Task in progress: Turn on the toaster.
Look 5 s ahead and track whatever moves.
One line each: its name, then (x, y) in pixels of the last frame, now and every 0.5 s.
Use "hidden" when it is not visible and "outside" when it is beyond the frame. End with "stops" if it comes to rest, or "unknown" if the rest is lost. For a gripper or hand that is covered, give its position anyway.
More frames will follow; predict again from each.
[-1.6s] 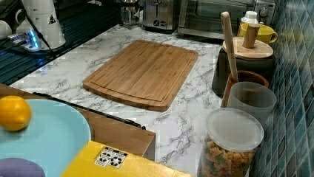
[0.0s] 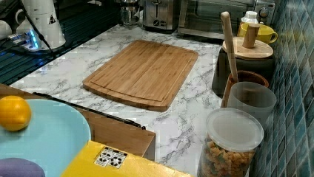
toaster lever: (156, 3) (156, 3) (156, 3) (156, 3) (156, 3) (156, 3) (156, 7) (156, 14) stops

